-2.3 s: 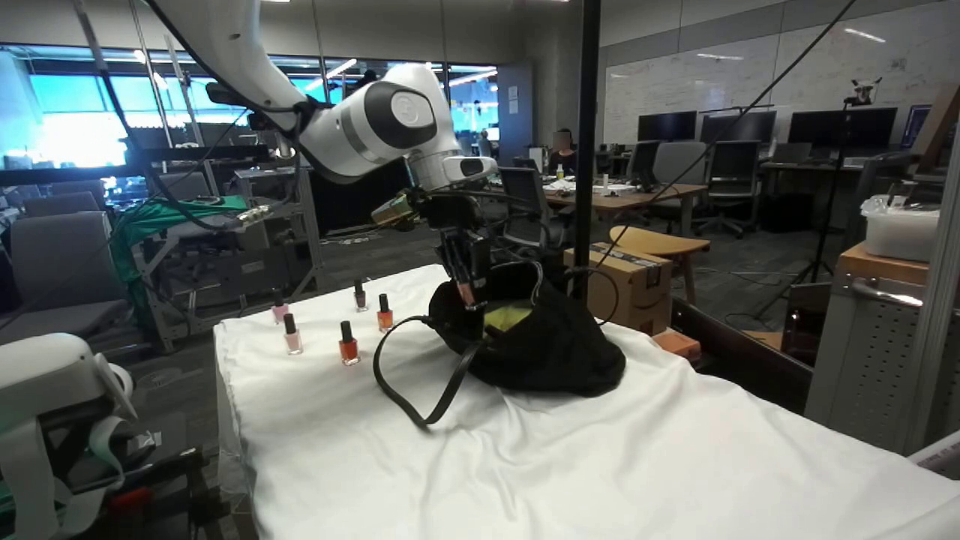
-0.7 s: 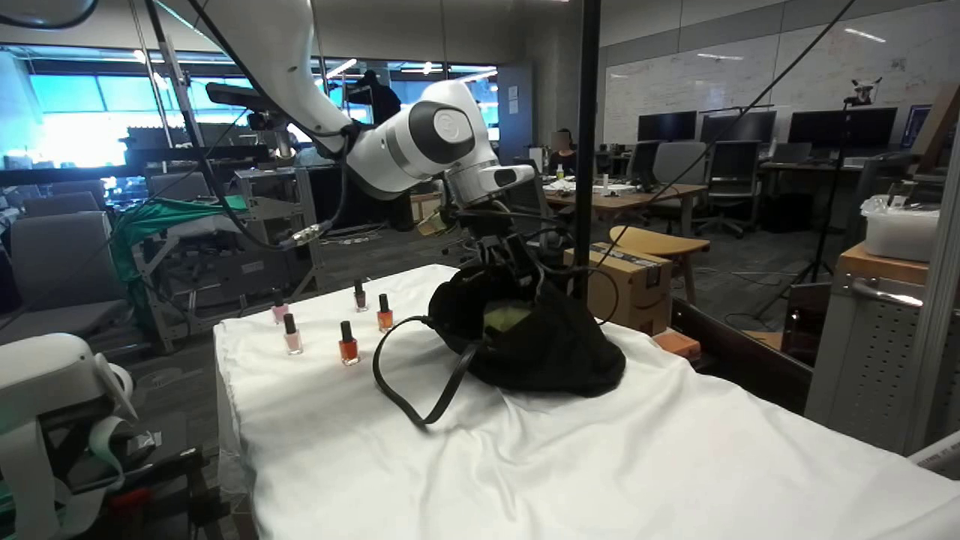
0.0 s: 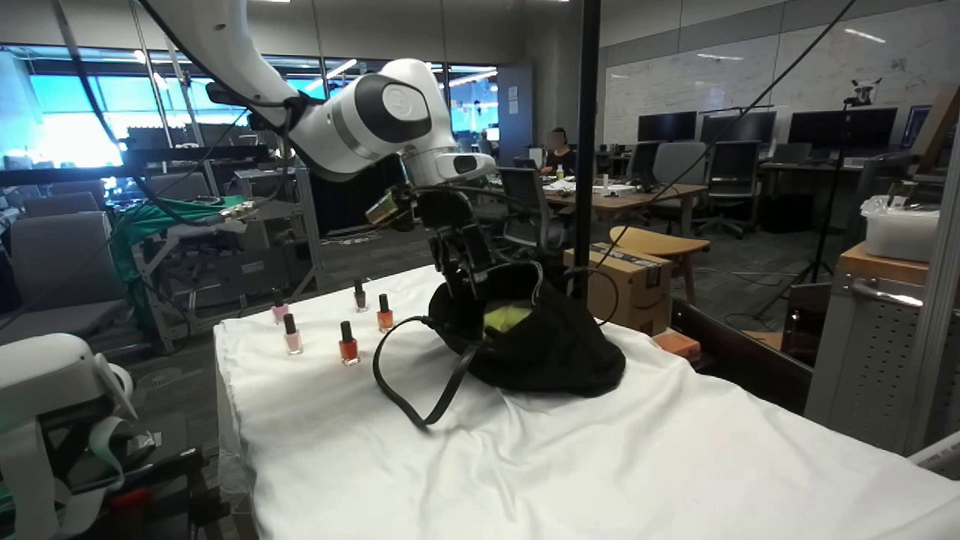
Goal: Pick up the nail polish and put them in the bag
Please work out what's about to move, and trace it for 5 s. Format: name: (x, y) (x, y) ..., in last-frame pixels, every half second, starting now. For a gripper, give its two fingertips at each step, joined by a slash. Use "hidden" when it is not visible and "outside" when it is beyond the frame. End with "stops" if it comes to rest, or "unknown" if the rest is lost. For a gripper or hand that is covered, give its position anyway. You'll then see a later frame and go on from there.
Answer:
gripper: (486, 297)/(461, 296) (425, 293)/(400, 295) (369, 299)/(343, 299) (339, 307)/(315, 302) (322, 306)/(301, 297) (317, 307)/(296, 297) (316, 312)/(297, 300) (323, 323)/(302, 310) (331, 328)/(307, 316) (348, 329)/(321, 319) (368, 339)/(338, 329)

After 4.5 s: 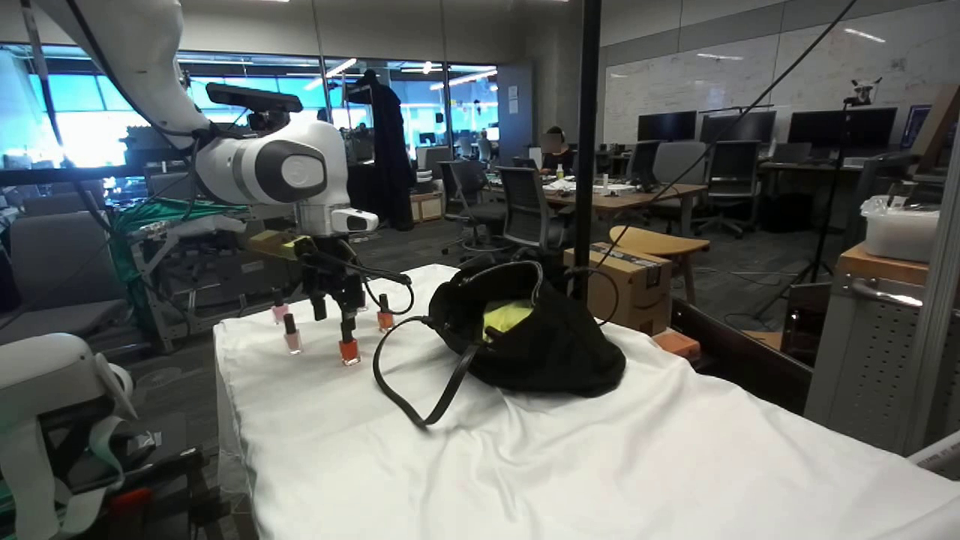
gripper: (350, 329)/(322, 319) (369, 340)/(340, 330) (382, 351)/(351, 340) (382, 354)/(350, 344) (381, 361)/(348, 350) (380, 362)/(347, 351) (377, 351)/(344, 342) (374, 342)/(341, 335) (366, 342)/(332, 335) (357, 348)/(324, 340) (356, 349)/(325, 338)

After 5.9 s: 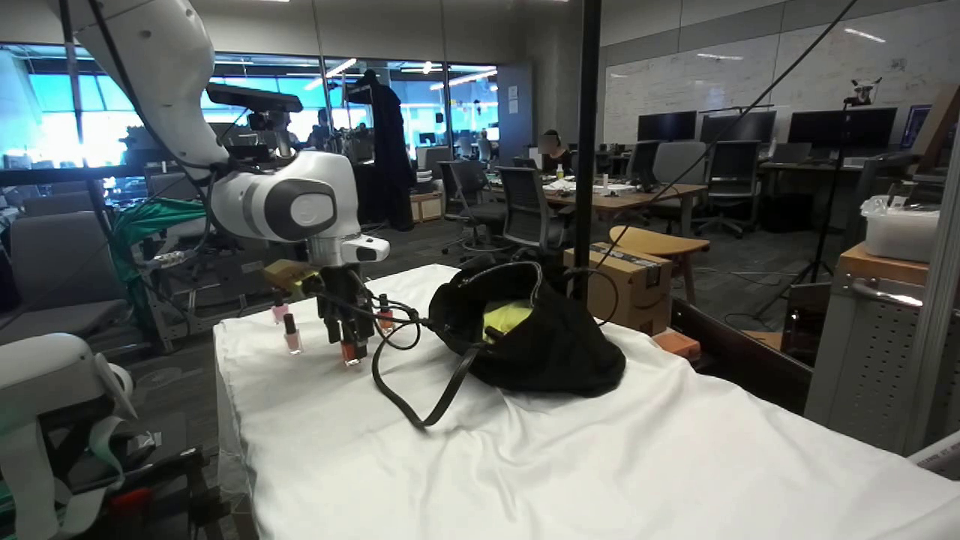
red nail polish bottle: (348, 345) (348, 345) (348, 345) (348, 345) (348, 345) (351, 348) (346, 341) (378, 310) (415, 274) (455, 282) (476, 308)
gripper: (361, 356)/(336, 342) (365, 358)/(342, 343) (366, 360)/(342, 345) (367, 360)/(344, 344) (364, 361)/(349, 350) (362, 362)/(354, 354) (355, 360)/(347, 353) (376, 323)/(367, 318) (429, 287)/(420, 284) (472, 290)/(463, 286) (502, 307)/(492, 302)

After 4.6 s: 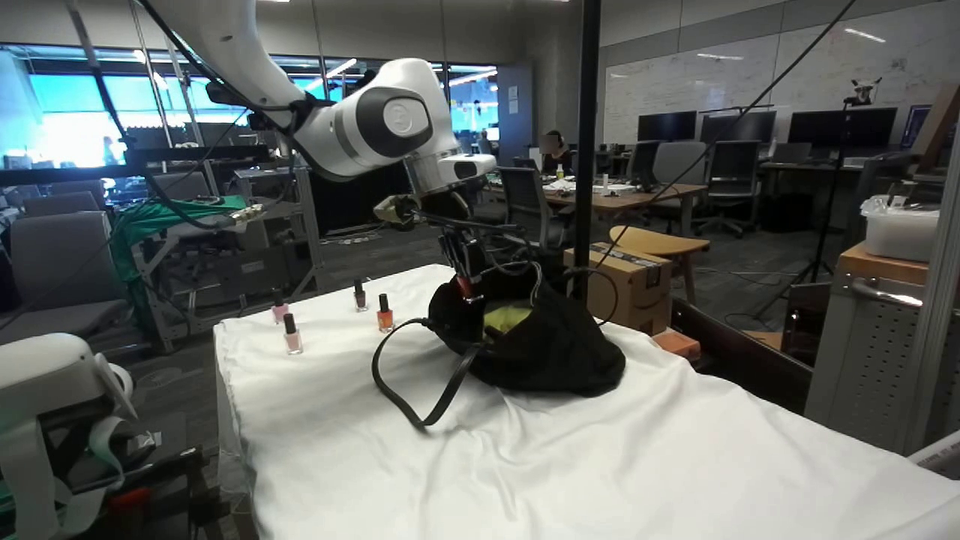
red nail polish bottle: (463, 283) (479, 314) (492, 341) stops
gripper: (479, 294)/(470, 290) (507, 309)/(495, 302) (512, 309)/(491, 298) (477, 306)/(454, 299) (408, 297)/(388, 291) (343, 303)/(325, 294) (304, 308)/(287, 297) (278, 316)/(262, 303) (282, 331)/(268, 315) (291, 344)/(277, 326) (300, 349)/(284, 332)

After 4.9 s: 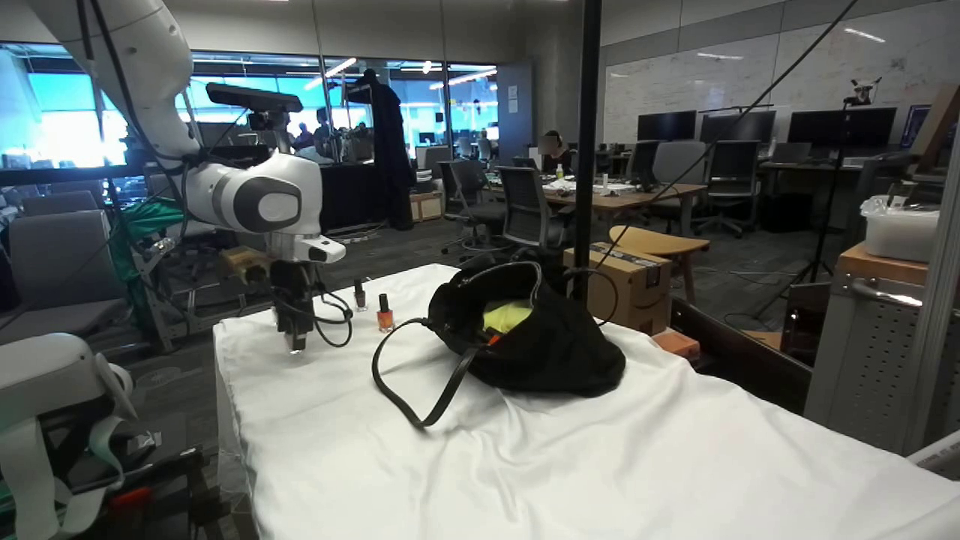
pale pink nail polish bottle: (293, 336) (293, 336) (293, 336) (293, 336) (294, 337) (306, 329) (350, 306) (404, 285) (450, 280) (482, 278) (475, 313)
gripper: (300, 348)/(284, 331) (298, 350)/(282, 334) (300, 350)/(284, 333) (299, 351)/(289, 340) (299, 351)/(292, 344) (310, 345)/(304, 339) (353, 319)/(346, 314) (416, 290)/(409, 286) (465, 281)/(457, 278) (496, 288)/(488, 284) (512, 293)/(502, 287)

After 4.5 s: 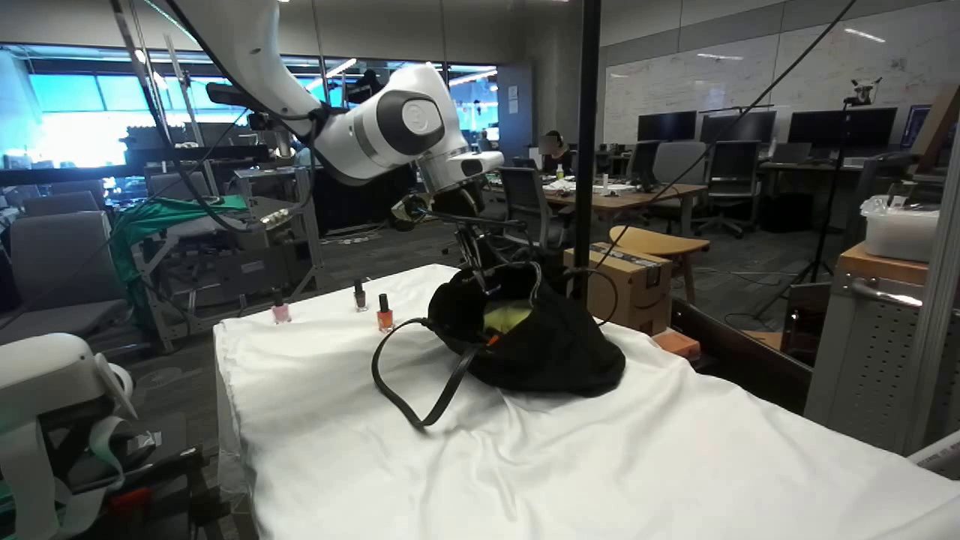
pale pink nail polish bottle: (483, 276) (475, 311) (471, 332) stops
gripper: (494, 287)/(487, 283) (512, 293)/(502, 287) (510, 292)/(494, 284) (480, 290)/(461, 285) (423, 287)/(405, 283) (377, 284)/(360, 279) (357, 291)/(339, 285) (363, 300)/(344, 293) (385, 303)/(366, 296) (402, 309)/(382, 302) (403, 315)/(382, 308)

